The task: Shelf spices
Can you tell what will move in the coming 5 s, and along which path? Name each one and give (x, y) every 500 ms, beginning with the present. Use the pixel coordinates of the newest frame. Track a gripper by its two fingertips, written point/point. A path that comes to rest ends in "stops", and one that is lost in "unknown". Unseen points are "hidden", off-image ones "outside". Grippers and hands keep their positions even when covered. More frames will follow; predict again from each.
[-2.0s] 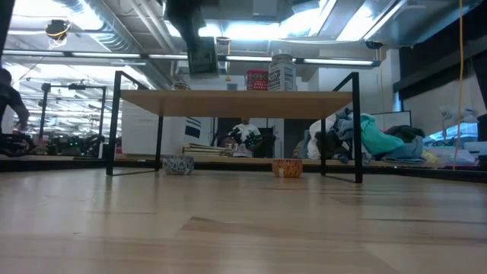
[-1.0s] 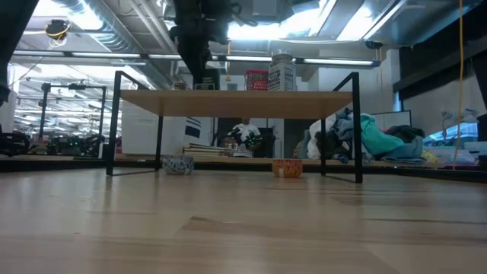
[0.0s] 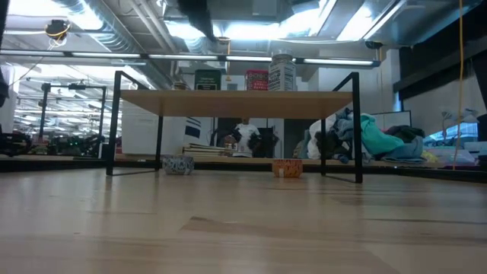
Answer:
robot's left gripper: (216, 46)/(214, 42) outside outside outside outside outside outside outside outside (266, 35)/(273, 27) (271, 78)/(276, 75)

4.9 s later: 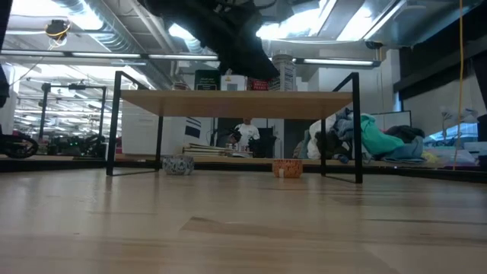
red paprika tin: (258, 84) (260, 84) hidden hidden hidden (277, 85) stops
bagel seasoning jar: (282, 75) (291, 75) (299, 76) (306, 78) stops
robot's left gripper: (272, 74)/(277, 70) (281, 86)/(284, 84) (290, 83)/(293, 81) (307, 86)/(310, 84) (308, 80)/(311, 79) (321, 14)/(324, 12) outside outside outside outside outside
robot's right gripper: outside outside outside outside outside outside (305, 40)/(305, 40) (296, 78)/(296, 78) (305, 87)/(305, 87) (310, 90)/(310, 90) (300, 83)/(300, 83)

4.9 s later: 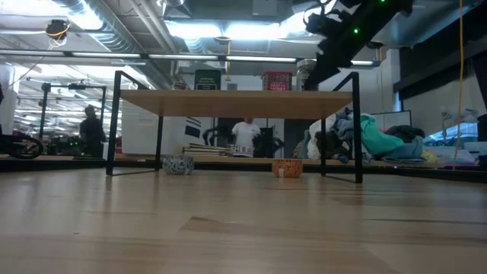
robot's left gripper: outside outside outside outside (136, 10)/(134, 5) (139, 39)/(139, 38) (142, 63)/(142, 63) (140, 72)/(140, 72) (127, 59)/(127, 59) (131, 69)/(131, 69) (131, 74)/(131, 74)
robot's right gripper: (306, 89)/(306, 89) (285, 3)/(285, 3) outside outside outside (389, 19)/(389, 19) (379, 44)/(379, 45) (370, 59)/(370, 59) (371, 61)/(371, 62) (375, 64)/(375, 64) (376, 66)/(376, 66)

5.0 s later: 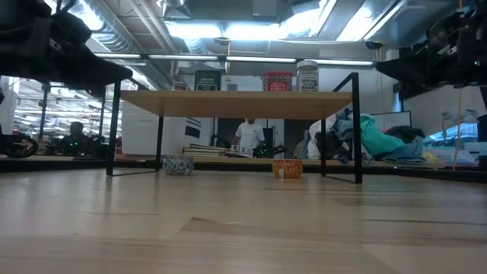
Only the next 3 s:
robot's left gripper: (131, 74)/(131, 74) (132, 92)/(132, 92) stops

